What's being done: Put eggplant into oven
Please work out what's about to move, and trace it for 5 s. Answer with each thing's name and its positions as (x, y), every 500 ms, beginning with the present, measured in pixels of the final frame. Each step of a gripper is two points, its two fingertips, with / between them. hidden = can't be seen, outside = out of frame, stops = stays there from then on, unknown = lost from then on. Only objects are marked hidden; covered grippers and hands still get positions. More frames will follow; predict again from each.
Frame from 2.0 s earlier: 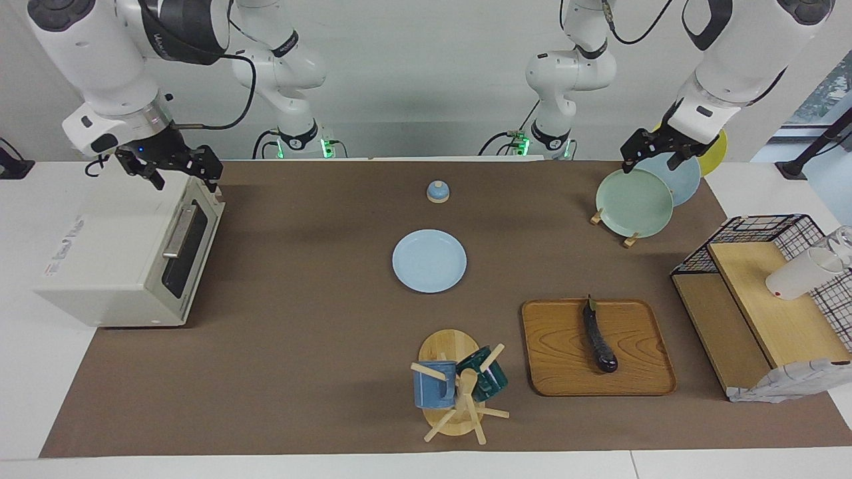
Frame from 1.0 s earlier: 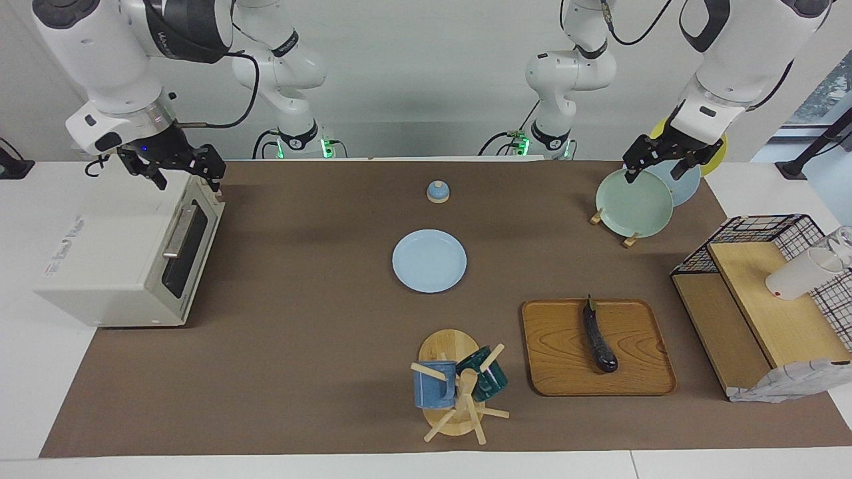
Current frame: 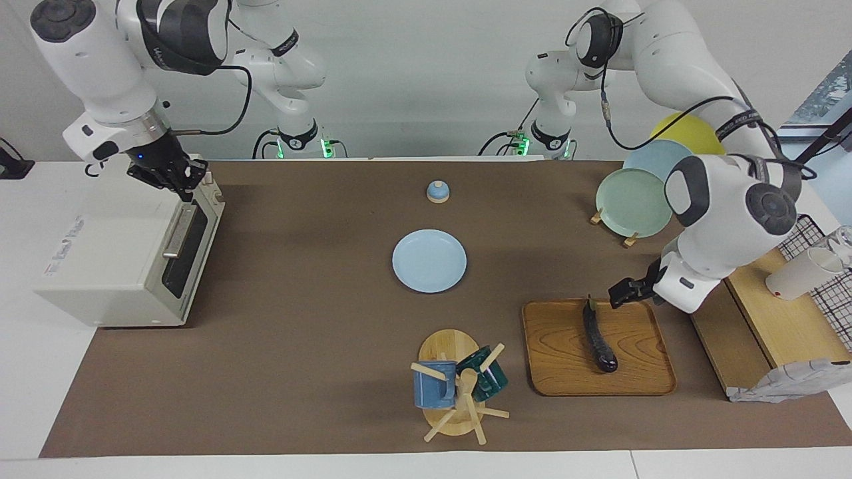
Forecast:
dark purple eggplant: (598, 338) (598, 338) (598, 338) (598, 338) (599, 333) (569, 268) (475, 249) (443, 247) (437, 257) (424, 258) (422, 258)
oven door with glass window: (190, 247) (190, 247) (190, 247) (190, 247) (190, 247) (205, 249) (224, 262) (232, 269) stops
robot's left gripper: (616, 308)/(655, 304) (592, 347)/(629, 345) (576, 343)/(612, 342) (583, 343)/(603, 342) (590, 336)/(602, 335) (565, 270)/(578, 269) (466, 254)/(478, 253) (433, 253)/(445, 252) (428, 264)/(441, 263) (444, 267)/(480, 263) (553, 249)/(592, 246)
robot's right gripper: (185, 199)/(187, 199) (185, 212)/(185, 212) (186, 217)/(186, 217) (188, 221)/(188, 221) (188, 224)/(188, 224) (228, 235)/(228, 235) (260, 258)/(261, 258) (272, 270)/(272, 270) (277, 272)/(278, 272) (276, 268)/(297, 271) (302, 262)/(339, 260)

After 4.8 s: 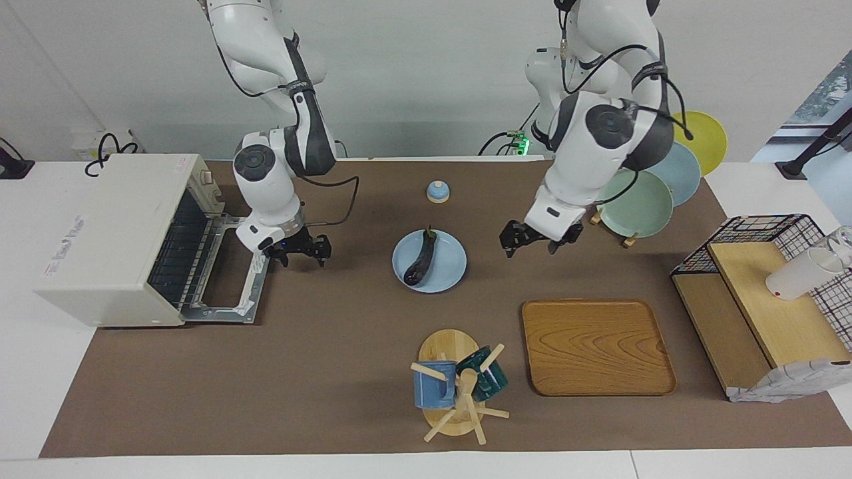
dark purple eggplant: (422, 258) (422, 258) (422, 258) (425, 258) (414, 258) (387, 253) (284, 239) (192, 253) (184, 251) stops
light blue plate: (429, 261) (429, 261) (429, 261) (431, 261) (418, 260) (390, 252) (289, 236) (201, 249) (193, 247) stops
robot's left gripper: (512, 256)/(551, 252) (602, 238)/(642, 237) (629, 198)/(670, 196) (626, 182)/(668, 181) (632, 187)/(676, 185) (629, 184)/(672, 183) stops
robot's right gripper: (288, 265)/(320, 265) (356, 248)/(393, 247) (446, 258)/(482, 257) (448, 264)/(475, 262) (449, 260)/(452, 260) (426, 250)/(427, 250) (326, 233)/(327, 233) (237, 241)/(238, 241) (231, 239)/(233, 238) (215, 238)/(233, 235) (259, 239)/(262, 238)

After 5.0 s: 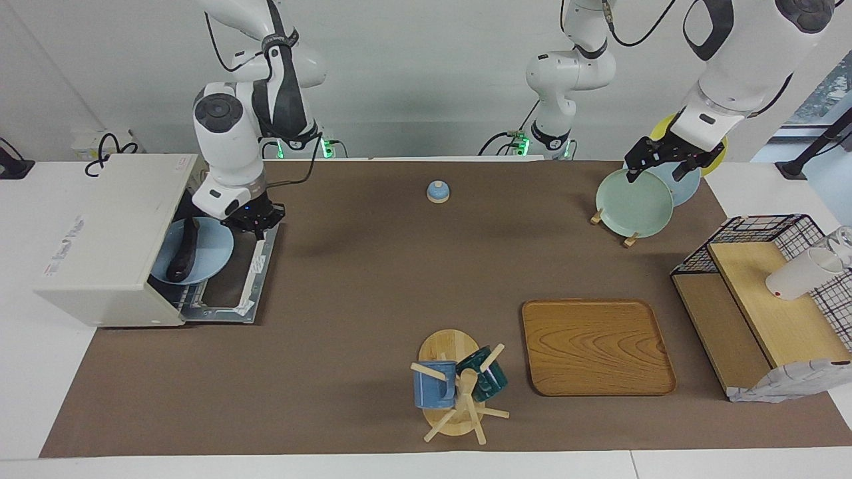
light blue plate: (192, 250) (192, 250) (192, 250) (190, 250) (169, 246) (154, 246) stops
oven door with glass window: (232, 269) (232, 269) (232, 269) (230, 268) (204, 249) (190, 247) stops
robot's right gripper: (259, 239)/(262, 238) (285, 269)/(285, 269) (279, 271)/(279, 271) (271, 266)/(271, 266) (226, 239)/(226, 239) (186, 217)/(186, 217) (193, 195)/(205, 194) (169, 184)/(218, 181) stops

